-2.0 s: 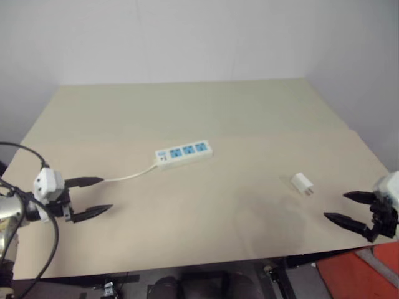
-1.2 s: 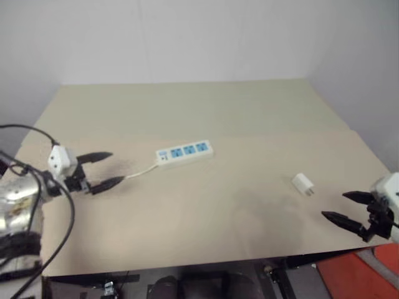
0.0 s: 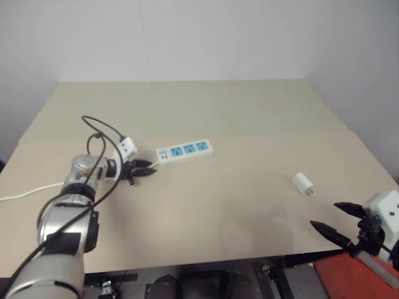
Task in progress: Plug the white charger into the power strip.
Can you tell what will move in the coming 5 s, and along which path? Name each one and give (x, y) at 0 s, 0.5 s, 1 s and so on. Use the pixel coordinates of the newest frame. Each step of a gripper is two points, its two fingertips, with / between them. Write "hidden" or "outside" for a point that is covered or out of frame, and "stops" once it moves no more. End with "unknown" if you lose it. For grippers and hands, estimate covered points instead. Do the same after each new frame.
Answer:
white power strip with blue sockets: (184, 154) (186, 154) (186, 166) (186, 171) (185, 173) stops
left gripper: (153, 163)/(157, 170) (154, 165)/(157, 169) (152, 178)/(155, 181) (149, 178)/(154, 186) (142, 171)/(150, 191) (147, 157)/(153, 181) (164, 160)/(169, 183) (166, 166)/(174, 186) (166, 168)/(174, 188) stops
right gripper: (334, 204)/(310, 221) (315, 202)/(295, 223) (310, 203)/(290, 224) (308, 204)/(289, 224) (308, 205)/(289, 224) (309, 207)/(291, 227) (314, 204)/(294, 224) (312, 201)/(292, 223) (310, 201)/(291, 223) (309, 202)/(289, 224) (308, 190)/(290, 212)

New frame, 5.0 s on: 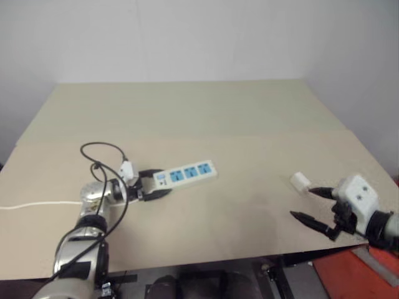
white power strip with blue sockets: (185, 176) (189, 180) (194, 184) (195, 185) (195, 185) (195, 185) (192, 188) (193, 196) (194, 200) (193, 201) (190, 203)
white charger: (302, 184) (304, 183) (305, 183) (305, 183) (305, 183) (307, 181) (275, 168) (203, 163) (178, 184) (173, 188) (178, 186)
left gripper: (165, 170)/(173, 189) (169, 173)/(176, 194) (174, 176)/(178, 198) (175, 177)/(179, 199) (174, 178)/(178, 199) (174, 178)/(178, 199) (171, 179)/(176, 202) (172, 188)/(175, 211) (171, 190)/(177, 214) (170, 191)/(176, 215) (169, 192)/(173, 217)
right gripper: (308, 190)/(290, 212) (301, 181)/(289, 196) (293, 172)/(288, 180) (293, 174)/(289, 180) (296, 175)/(293, 181) (299, 174)/(295, 179) (276, 158)/(269, 171) (201, 153)/(199, 165) (176, 176)/(173, 186) (171, 178)/(169, 188) (176, 176)/(173, 186)

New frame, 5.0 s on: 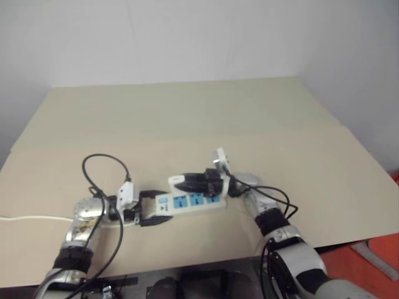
left gripper: (169, 192)/(173, 217) (168, 193)/(173, 217) (169, 194)/(173, 218) (169, 194)/(173, 218) (169, 194)/(173, 218) (168, 193)/(173, 217) (167, 193)/(172, 216) (167, 193)/(172, 216) (168, 193)/(173, 217) (169, 180)/(171, 209) (110, 178)/(115, 206)
right gripper: (176, 176)/(173, 186) (174, 179)/(171, 188) (176, 181)/(173, 191) (177, 182)/(175, 193) (178, 183)/(176, 196) (176, 184)/(175, 196) (175, 183)/(174, 195) (177, 180)/(177, 195) (185, 174)/(185, 194) (218, 171)/(219, 192) (308, 183)/(300, 202)

